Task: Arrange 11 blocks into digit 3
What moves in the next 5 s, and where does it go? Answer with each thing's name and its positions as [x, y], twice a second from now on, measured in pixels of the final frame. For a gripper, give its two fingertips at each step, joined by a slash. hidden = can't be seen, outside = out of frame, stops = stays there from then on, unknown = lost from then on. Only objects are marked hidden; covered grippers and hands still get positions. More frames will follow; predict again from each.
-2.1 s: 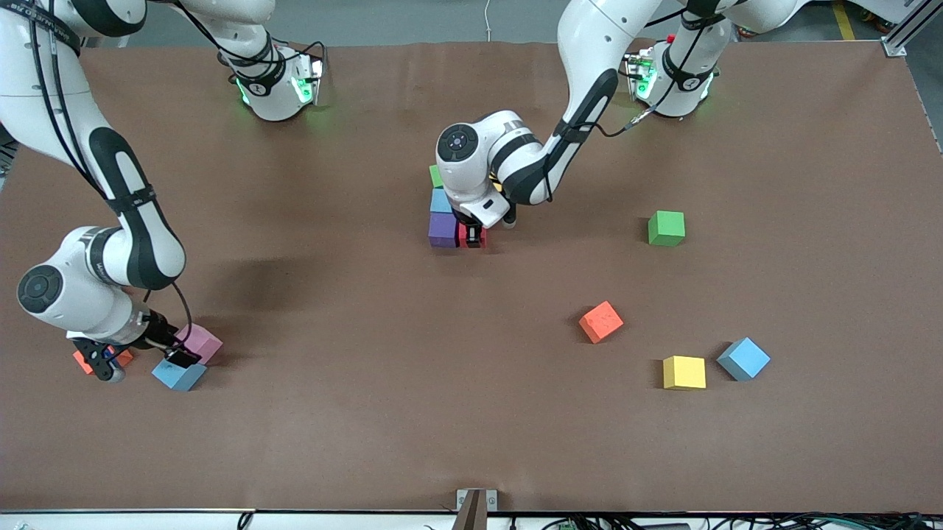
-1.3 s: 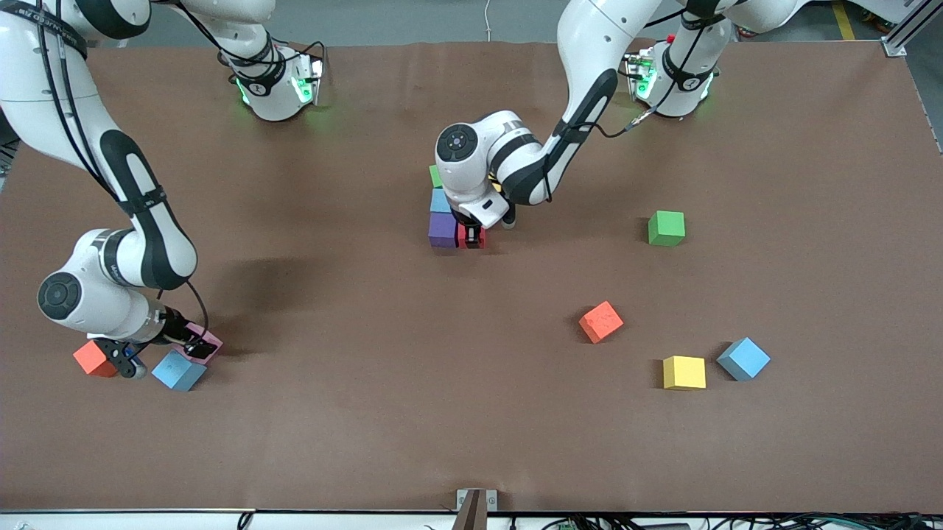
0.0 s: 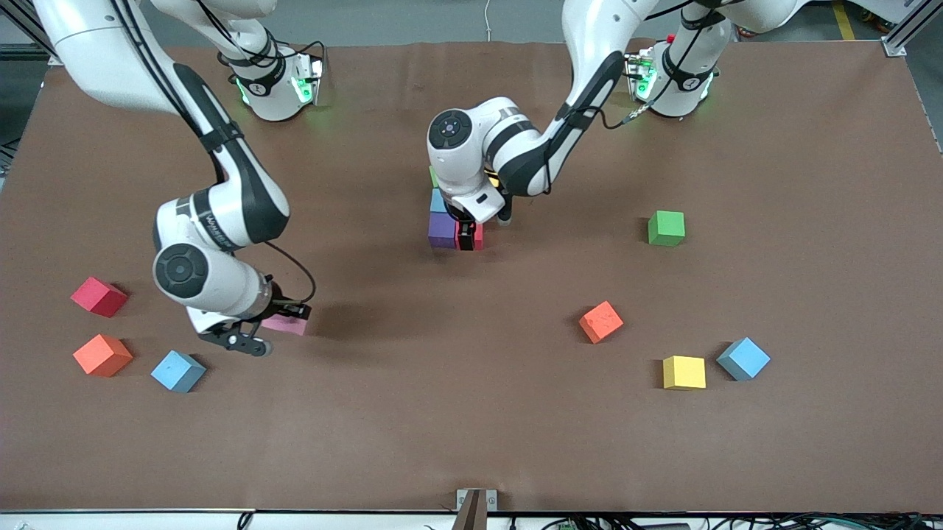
pink block: [286, 319] [338, 305] [399, 278] [426, 261] [438, 254] stops
orange block: [600, 322] [600, 322] [600, 322] [600, 322] [600, 322] [599, 323] [589, 314] [574, 298] [558, 281] [544, 264] [537, 254]
robot's left gripper: [470, 245]/[472, 211] [521, 287]/[528, 249] [569, 316]/[586, 280] [595, 322]/[622, 292] [599, 334]/[627, 308] [590, 337]/[617, 313] [590, 333]/[611, 315] [589, 319]/[604, 302] [559, 295]/[569, 275] [544, 271]/[548, 249] [540, 263]/[538, 241]
robot's right gripper: [277, 306]/[300, 313] [329, 293]/[353, 296] [388, 271]/[412, 270] [423, 248]/[446, 248] [427, 243]/[448, 245] [431, 243]/[453, 244] [432, 243]/[454, 244] [432, 243]/[454, 244] [422, 244]/[458, 246] [410, 249]/[449, 252] [365, 259]/[404, 270]

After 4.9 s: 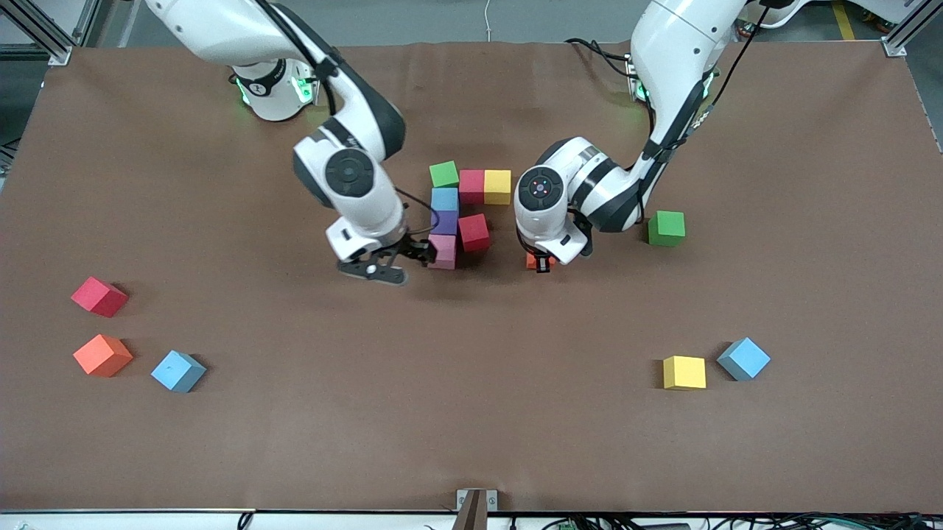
orange block: [541, 256] [525, 246] [514, 238] [503, 231] stops
blue block: [178, 371] [178, 371] [178, 371] [178, 371] [179, 372] [183, 374] [186, 376] [248, 361] [330, 332] [373, 312] [407, 293]
robot's left gripper: [542, 264]/[540, 242] [527, 254]/[524, 232] [514, 246]/[510, 225] [504, 237]/[500, 216] [506, 241]/[502, 220] [501, 238]/[498, 218] [499, 243]/[496, 223] [499, 243]/[496, 223] [498, 247]/[494, 215] [516, 259]/[510, 224] [580, 301]/[576, 262]
robot's right gripper: [384, 255]/[424, 262] [267, 288]/[304, 307] [185, 319]/[212, 344] [165, 343]/[187, 370] [160, 351]/[182, 379] [168, 355]/[188, 379] [173, 366]/[186, 380] [237, 353]/[255, 363] [320, 324]/[341, 329] [380, 299]/[402, 300] [421, 273]/[441, 273]

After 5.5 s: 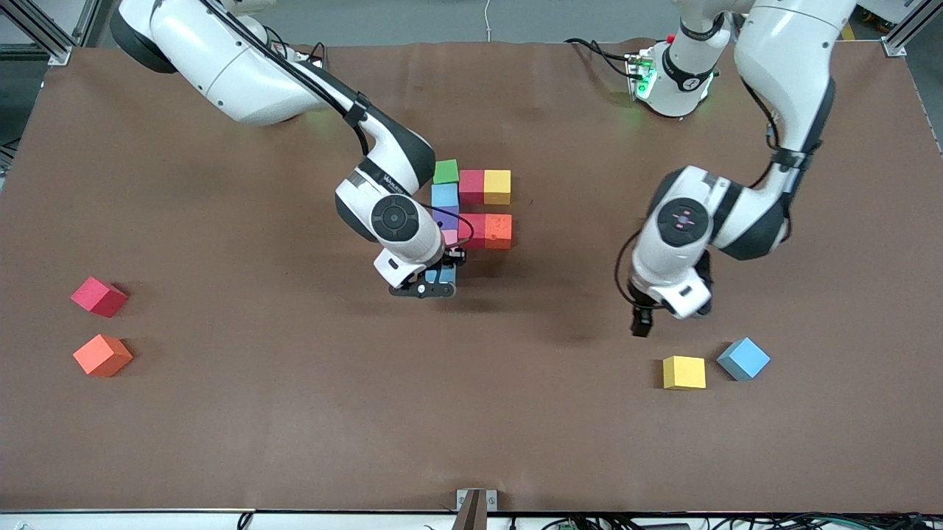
blue block: [743, 359] [743, 359] [743, 359] [743, 359] [743, 359] [743, 360] [746, 364] [730, 362] [665, 341] [590, 311] [542, 293]
robot's left gripper: [638, 329]/[639, 289] [715, 344]/[723, 305] [742, 351]/[764, 318] [739, 370]/[760, 339] [742, 375]/[764, 346] [739, 376]/[758, 351] [746, 379]/[758, 361] [745, 380]/[757, 360] [670, 358]/[677, 335] [590, 322]/[591, 299] [534, 298]/[532, 275]
robot's right gripper: [430, 264]/[451, 264] [429, 268]/[450, 268] [434, 263]/[454, 263] [433, 267]/[453, 267] [431, 269]/[452, 269] [422, 268]/[460, 268] [413, 272]/[451, 275] [344, 304]/[383, 317] [245, 332]/[281, 351] [147, 313]/[190, 325] [84, 246]/[135, 253]

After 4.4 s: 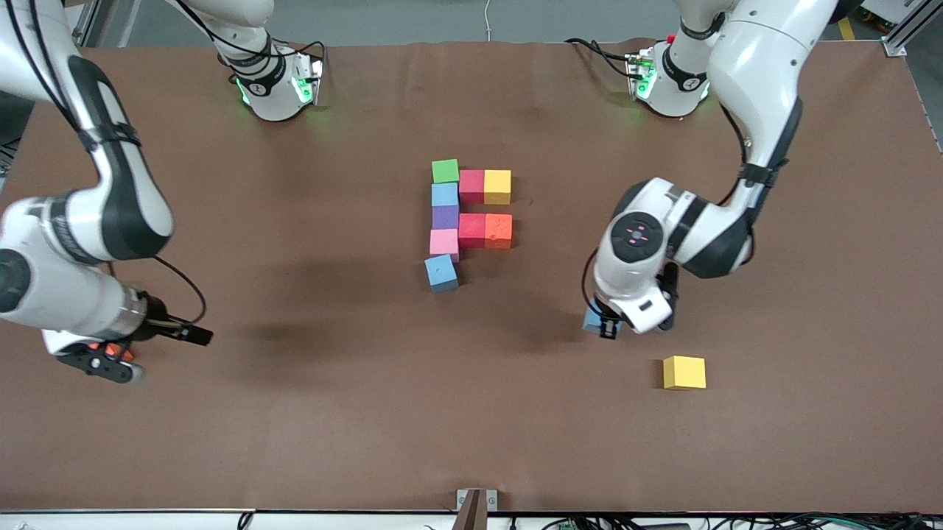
blue block: [601, 315] [553, 297] [506, 279] [478, 269] [479, 272] [474, 272] stops
robot's left gripper: [605, 330]/[608, 306] [546, 302]/[545, 279] [497, 282]/[495, 260] [479, 278]/[477, 257] [482, 283]/[480, 263] [478, 283]/[476, 263] [475, 284]/[473, 260] [474, 298]/[472, 261] [540, 339]/[537, 298] [642, 375]/[636, 332] [688, 377]/[687, 335]
robot's right gripper: [165, 323]/[207, 337] [93, 257]/[142, 264] [75, 241]/[128, 246] [77, 242]/[132, 246] [64, 242]/[122, 249] [58, 242]/[116, 249] [59, 242]/[118, 246] [57, 241]/[115, 246] [63, 243]/[121, 247] [72, 240]/[130, 243] [67, 236]/[124, 242]

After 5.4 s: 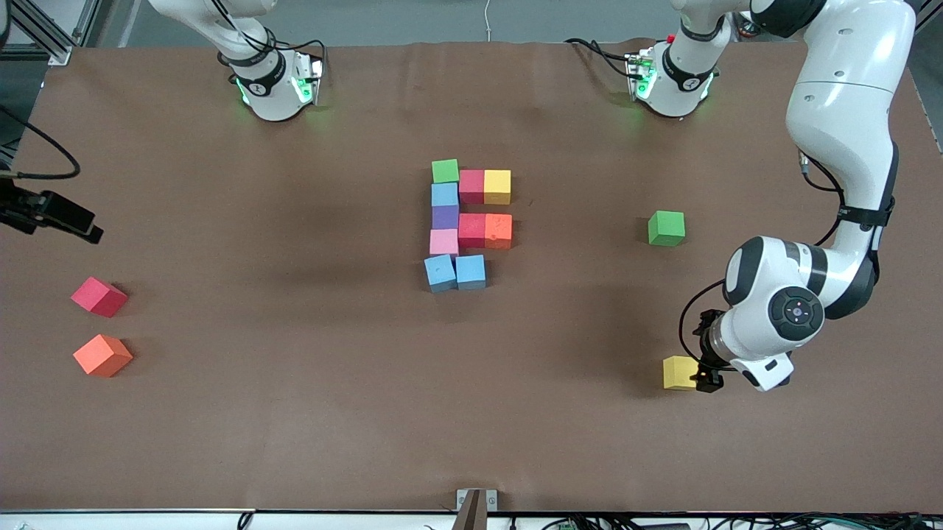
yellow block: [684, 372] [684, 372] [684, 372] [684, 371] [670, 371] [600, 342] [542, 293] [526, 278] [514, 267] [509, 268] [502, 270]
robot's left gripper: [695, 379]/[697, 337] [691, 386]/[693, 345] [693, 391]/[696, 351] [690, 389]/[693, 351] [678, 387]/[678, 360] [608, 356]/[606, 329] [546, 301]/[545, 279] [522, 276]/[522, 255] [517, 275]/[518, 254] [513, 277]/[515, 257] [502, 279]/[505, 259]
robot's right gripper: [39, 229]/[98, 237] [8, 176]/[71, 184] outside/[59, 180] [6, 175]/[69, 181] [17, 176]/[80, 180] stops

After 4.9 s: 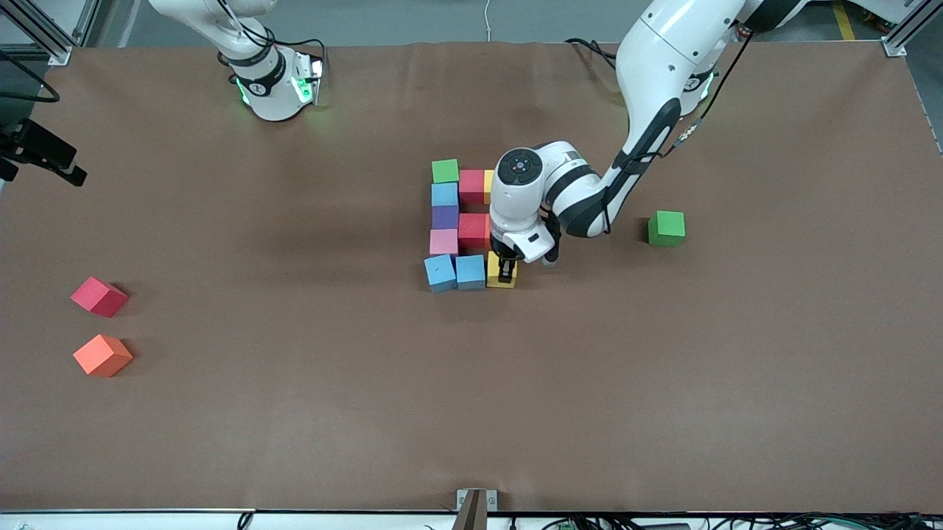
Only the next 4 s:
robot's left gripper: [504, 279]/[507, 259] [500, 282]/[503, 261] [498, 290]/[502, 256] [572, 319]/[563, 280] [670, 341]/[656, 297] [711, 326]/[716, 282] [770, 279]/[798, 245] [804, 221]/[854, 206] [817, 217]/[871, 206]

